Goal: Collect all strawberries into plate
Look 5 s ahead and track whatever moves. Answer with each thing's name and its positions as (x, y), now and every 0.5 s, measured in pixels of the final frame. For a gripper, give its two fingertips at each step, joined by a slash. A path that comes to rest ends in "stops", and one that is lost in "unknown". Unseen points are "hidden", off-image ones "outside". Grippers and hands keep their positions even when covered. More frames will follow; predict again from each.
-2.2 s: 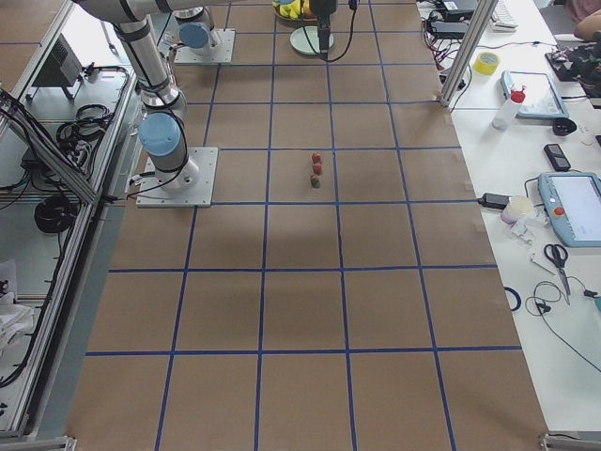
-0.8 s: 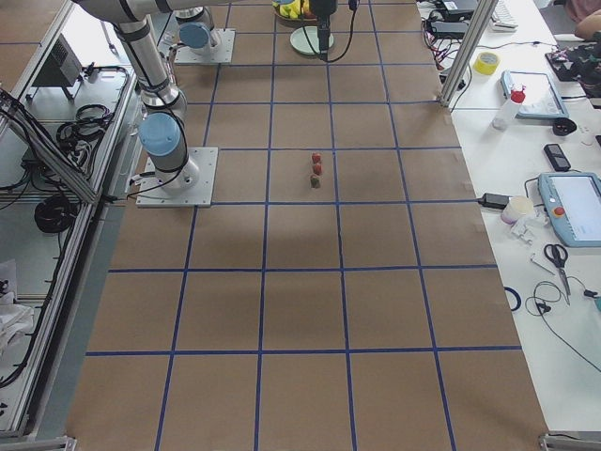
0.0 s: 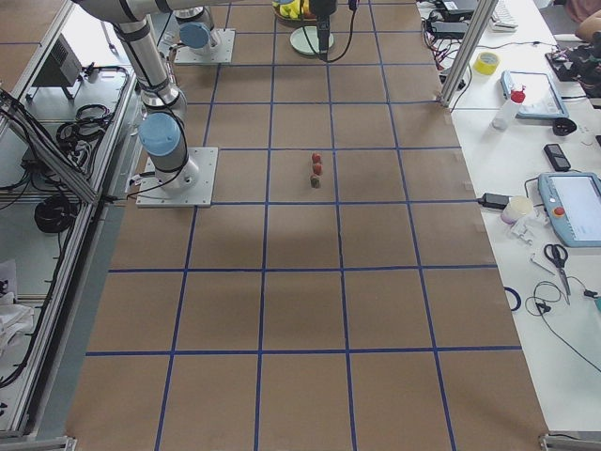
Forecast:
red strawberry: (316, 158) (316, 158) (316, 158) (316, 158) (316, 158) (316, 158) (316, 158) (316, 158) (316, 158) (318, 153) (320, 144)
robot's right gripper: (323, 41)/(324, 59) (323, 42)/(323, 59) (323, 42)/(323, 59) (322, 48)/(323, 65) (321, 79)/(322, 97) (318, 124)/(318, 143) (313, 136)/(321, 154) (307, 139)/(327, 149) (303, 151)/(326, 153) (304, 158)/(327, 158) (313, 157)/(322, 157)

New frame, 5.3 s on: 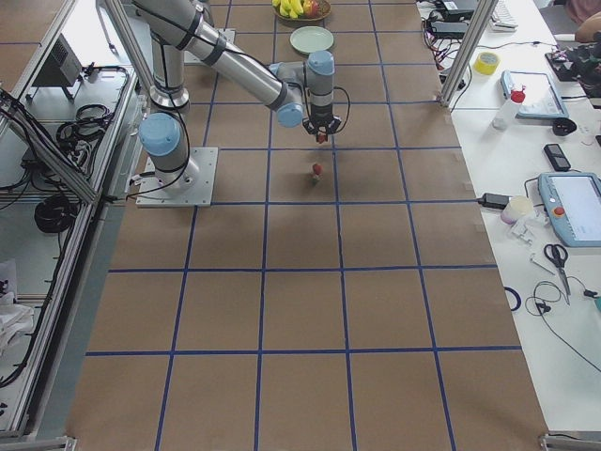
red strawberry: (321, 138) (320, 118) (319, 98) hidden hidden hidden hidden hidden hidden hidden (328, 65)
red strawberry: (317, 169) (317, 169) (317, 169) (317, 169) (317, 169) (317, 169) (317, 169) (319, 167) (319, 155) (314, 131) (301, 104)
robot's left gripper: outside outside outside outside outside (322, 6)/(330, 16) (318, 52)/(331, 62) (314, 78)/(329, 87) (315, 92)/(325, 99) (319, 95)/(325, 98) (327, 70)/(331, 73)
robot's right gripper: (318, 134)/(326, 133) (318, 101)/(325, 101) (314, 93)/(321, 94) (312, 96)/(333, 99) (317, 128)/(341, 133) (316, 158)/(340, 159) (307, 170)/(330, 168) (310, 172)/(325, 170) (316, 162)/(325, 162) (311, 134)/(319, 135) (297, 107)/(304, 109)

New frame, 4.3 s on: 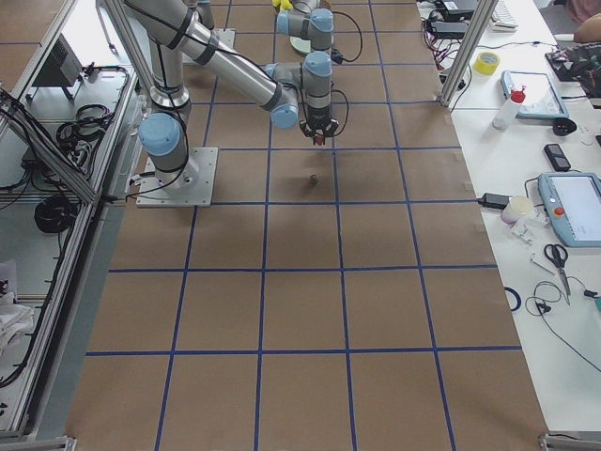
red strawberry: hidden (328, 65) hidden hidden hidden hidden (303, 35) stops
red strawberry: (318, 140) (306, 112) (303, 96) (307, 86) (309, 82) (310, 81) (311, 80) (311, 80) (311, 80) (311, 79) (319, 52)
dark strawberry with green top: (315, 181) (315, 181) (315, 181) (315, 181) (315, 181) (315, 181) (315, 181) (315, 181) (315, 181) (315, 180) (317, 161)
robot's left gripper: (317, 96)/(324, 101) (326, 80)/(330, 83) (327, 48)/(329, 52) (319, 34)/(320, 37) (316, 34)/(317, 39) (321, 26)/(323, 36) (319, 45)/(324, 56) (311, 67)/(317, 78) (313, 75)/(315, 86) (313, 80)/(314, 86) (329, 54)/(330, 58)
robot's right gripper: (315, 144)/(323, 143) (301, 115)/(308, 117) (298, 90)/(304, 93) (303, 82)/(309, 87) (308, 86)/(325, 95) (313, 112)/(334, 120) (315, 148)/(336, 159) (310, 162)/(326, 178) (307, 169)/(319, 186) (308, 174)/(315, 185) (311, 173)/(316, 180)

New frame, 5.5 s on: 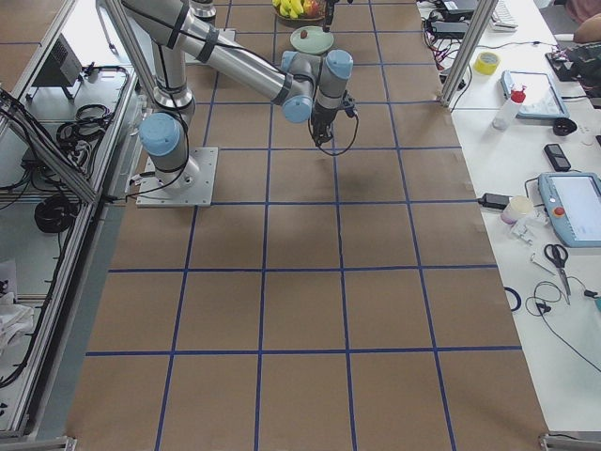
dark strawberry with green top: (318, 143) (301, 99) (296, 92) (293, 90) stops
robot's left gripper: (328, 32)/(328, 35) (319, 38)/(319, 42) (321, 30)/(322, 40) (328, 22)/(329, 31) (330, 24)/(330, 33) (319, 48)/(321, 58) (300, 73)/(302, 84) (294, 80)/(295, 91) (294, 83)/(295, 91) stops
robot's right gripper: (314, 140)/(317, 146) (298, 95)/(299, 102) (289, 78)/(290, 85) (291, 78)/(293, 89) (302, 75)/(306, 94) (303, 76)/(308, 94) (311, 43)/(317, 59) (326, 38)/(327, 56) (330, 41)/(327, 59) (330, 46)/(329, 64) (331, 47)/(332, 64)

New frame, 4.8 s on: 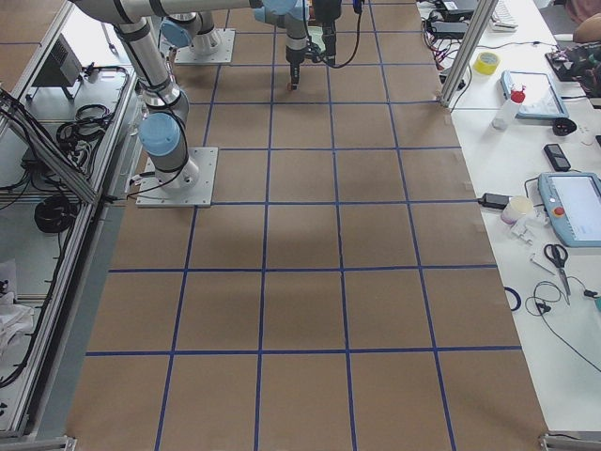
dark strawberry with green top: (290, 87) (291, 86) (292, 84) (298, 71) (308, 46) (313, 34) stops
robot's left gripper: (295, 87)/(295, 91) (295, 87)/(295, 91) (296, 85)/(296, 89) (299, 80)/(299, 84) (315, 46)/(315, 50) (320, 26)/(319, 29) (319, 35)/(318, 38) (320, 22)/(318, 31) (315, 2)/(314, 13) outside outside

